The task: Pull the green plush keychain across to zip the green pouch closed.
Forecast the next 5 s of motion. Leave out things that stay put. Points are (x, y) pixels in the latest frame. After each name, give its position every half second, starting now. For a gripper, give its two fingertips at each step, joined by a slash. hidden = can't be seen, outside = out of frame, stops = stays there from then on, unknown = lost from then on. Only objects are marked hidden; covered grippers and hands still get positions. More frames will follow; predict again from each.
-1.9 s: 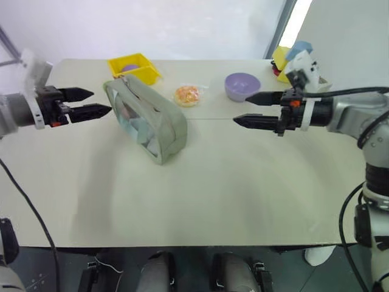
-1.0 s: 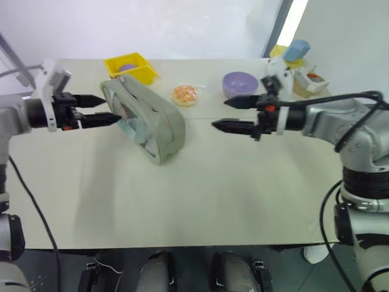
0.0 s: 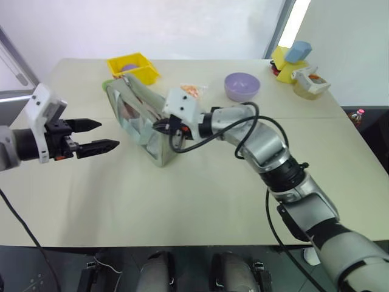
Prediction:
green zippered pouch: (147, 120) (145, 120) (143, 120) (157, 124) (167, 126) (168, 125) (167, 126) (171, 130) (169, 133) stops
green plush keychain: (108, 85) (106, 86) (105, 86) (111, 103) (116, 115) (117, 114) (114, 116) (117, 122) stops
left gripper: (102, 124)/(120, 142) (105, 121)/(122, 139) (108, 117)/(125, 136) (110, 116)/(126, 135) (112, 114)/(127, 133) (111, 113)/(127, 133) (105, 116)/(122, 136) (91, 112)/(110, 133) (91, 110)/(109, 131) (87, 115)/(106, 133) (92, 114)/(110, 130)
right gripper: (154, 123)/(152, 127) (151, 132)/(146, 137) (149, 141)/(139, 147) (184, 123)/(178, 136) (202, 102)/(194, 119) (171, 103)/(163, 123) (172, 112)/(165, 128) (175, 121)/(170, 131) (172, 123)/(168, 137) (198, 115)/(193, 135) (210, 124)/(202, 136)

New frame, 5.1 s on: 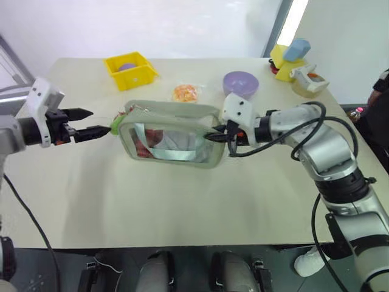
green plush keychain: (118, 124) (119, 110) (121, 96) (132, 83) (153, 101) (154, 101) (154, 101) (153, 103) (154, 103) (153, 103) (166, 93)
left gripper: (94, 113)/(112, 129) (101, 104)/(114, 115) (108, 95)/(115, 102) (125, 85)/(128, 87) (145, 102)/(149, 116) (120, 97)/(132, 121) (125, 116)/(130, 122) (126, 124)/(129, 127) stops
right gripper: (211, 127)/(203, 136) (211, 127)/(202, 136) (210, 127)/(201, 136) (207, 127)/(199, 136) (206, 125)/(198, 133) (204, 124)/(195, 133) (204, 124)/(196, 133) (214, 114)/(211, 136) (165, 91)/(160, 114) (154, 97)/(149, 116) (168, 92)/(165, 98)

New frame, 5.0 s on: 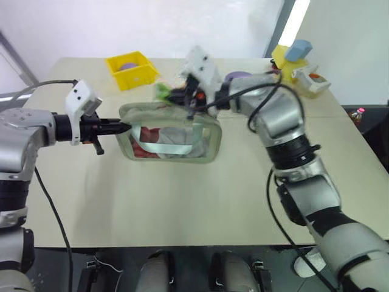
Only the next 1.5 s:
green plush keychain: (166, 93) (236, 75) (224, 141) (228, 139)
left gripper: (128, 124)/(132, 127) (129, 125)/(132, 128) (129, 126)/(132, 128) (115, 116)/(128, 132)
right gripper: (168, 92)/(165, 98) (238, 72)/(236, 76) (219, 141)/(217, 145) (245, 121)/(233, 138)

